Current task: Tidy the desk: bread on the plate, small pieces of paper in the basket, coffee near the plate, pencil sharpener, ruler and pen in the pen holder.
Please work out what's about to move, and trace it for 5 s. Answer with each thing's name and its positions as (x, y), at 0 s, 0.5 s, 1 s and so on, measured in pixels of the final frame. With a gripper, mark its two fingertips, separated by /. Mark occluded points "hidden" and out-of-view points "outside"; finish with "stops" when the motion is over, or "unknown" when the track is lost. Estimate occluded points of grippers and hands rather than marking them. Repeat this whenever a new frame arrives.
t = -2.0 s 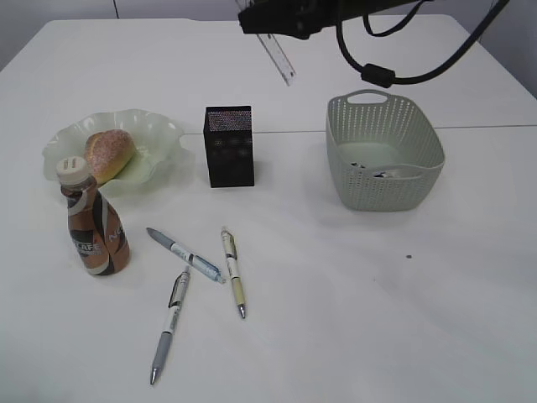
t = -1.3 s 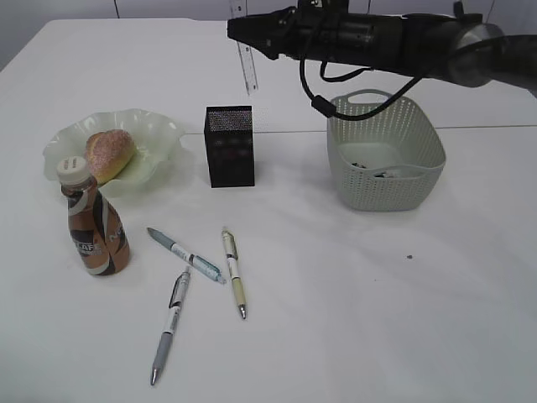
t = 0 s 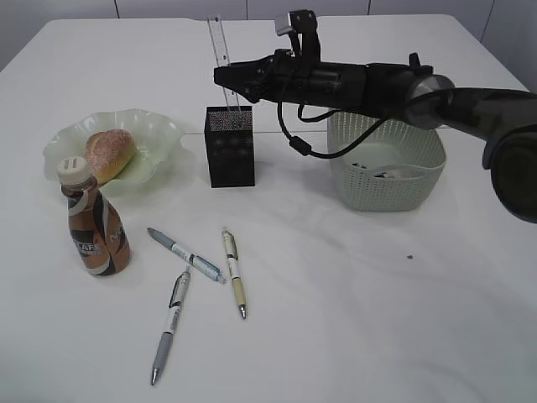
clear plastic ruler: (226, 73) (227, 105) (226, 131) (226, 131) (226, 131) (226, 131) (226, 131) (226, 131) hidden (226, 131) (226, 131)
beige and white pen: (233, 272) (233, 272) (233, 272) (233, 272) (233, 272) (233, 272) (233, 272) (233, 272) (235, 272) (238, 272) (253, 234)
robot's right gripper: (219, 75)/(228, 72) (217, 78)/(230, 73) (215, 74)/(230, 72) (241, 72)/(262, 76) (232, 98)/(260, 96) (201, 162)/(232, 159) (214, 217)/(242, 212) (219, 241)/(246, 236) (222, 254)/(246, 249) (229, 252)/(238, 250) (226, 254)/(232, 252)

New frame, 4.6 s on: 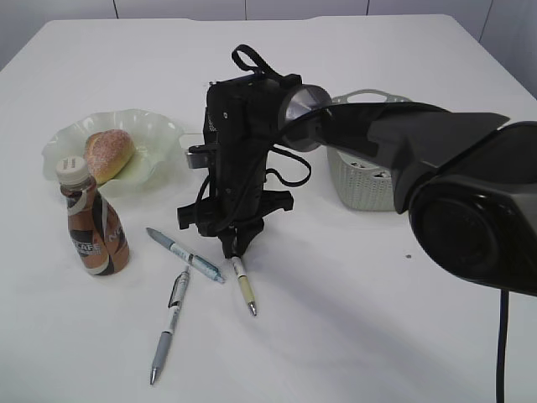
beige and white pen: (240, 271) (257, 225) (273, 178) (290, 131) (273, 64) (259, 56) (247, 66) (240, 68) (234, 69) (236, 76) (237, 93)
robot's right gripper: (230, 252)/(238, 250) (223, 250)/(230, 248) (221, 208)/(228, 207) (281, 110)/(287, 112) (277, 35)/(282, 38) (254, 26)/(258, 30) (247, 45)/(251, 48) (235, 54)/(239, 57) (235, 49)/(239, 52) (235, 58)/(240, 60) (232, 60)/(243, 63)

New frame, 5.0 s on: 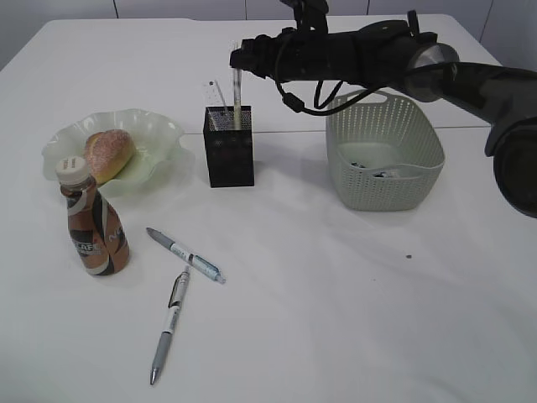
beige and white pen: (237, 93) (226, 133) (223, 141) (223, 141) (223, 141) hidden hidden hidden hidden (223, 141) (223, 141)
robot's right gripper: (232, 60)/(243, 63) (227, 65)/(241, 69) (250, 76)/(268, 81) (228, 109)/(251, 108) (193, 160)/(220, 159) (175, 250)/(206, 250) (156, 287)/(186, 291) (155, 298)/(184, 302) (155, 294)/(183, 298) (159, 311)/(186, 315) (165, 314)/(185, 316)

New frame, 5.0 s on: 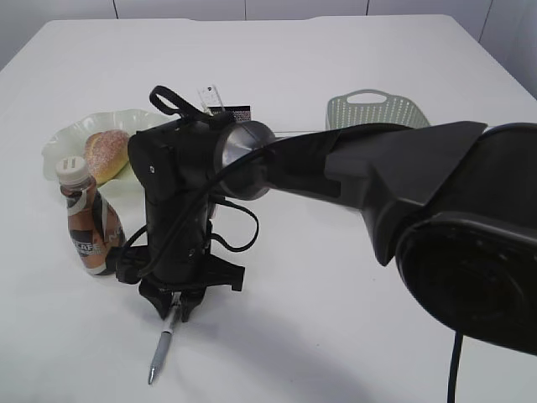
grey and white pen: (170, 324) (176, 328) (181, 333) (196, 311) (189, 304) (180, 308) stops
robot's right gripper: (167, 314)/(184, 316) (175, 319)/(186, 320) (179, 323)/(190, 322) (193, 278)/(205, 277) (235, 192)/(245, 191) (188, 242)/(206, 237) (174, 300)/(201, 289) (169, 306)/(196, 296) (161, 303)/(187, 293) (165, 315)/(190, 306) (173, 320)/(192, 313)

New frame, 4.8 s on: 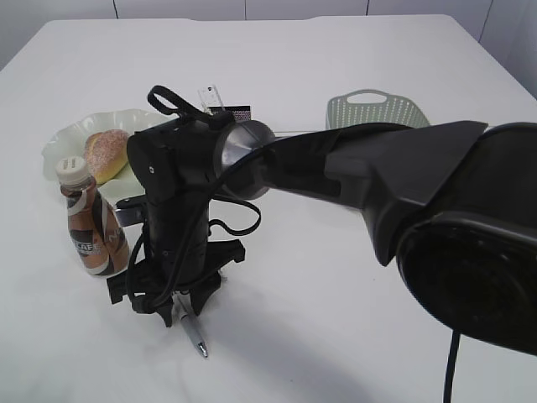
grey and white pen: (180, 309) (182, 292) (187, 253) (233, 166) (250, 94) (254, 41) (248, 34) (243, 42) (238, 57) (234, 96) (230, 132)
robot's right gripper: (168, 320)/(193, 311) (183, 320)/(189, 317) (183, 308)/(187, 306) (235, 163)/(239, 162) (287, 50)/(290, 52) (253, 46)/(256, 47) (246, 30)/(249, 30) (243, 57)/(246, 58) (239, 69)/(242, 69) (226, 82)/(233, 82) (225, 71)/(239, 71)

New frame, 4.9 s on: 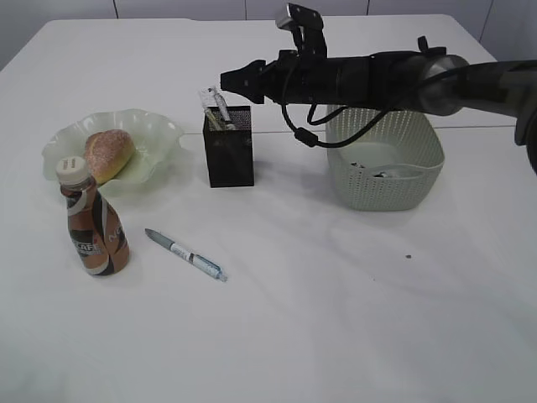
robot's left gripper: outside outside outside outside outside outside outside outside (139, 37)/(152, 52) (202, 121)/(207, 137) (213, 143)/(216, 157)
robot's right gripper: (223, 81)/(237, 81) (236, 53)/(254, 58) (265, 110)/(288, 111) (290, 136)/(316, 132) (411, 220)/(441, 210) (526, 191)/outside (527, 186)/outside (525, 185)/outside (522, 180)/outside stops

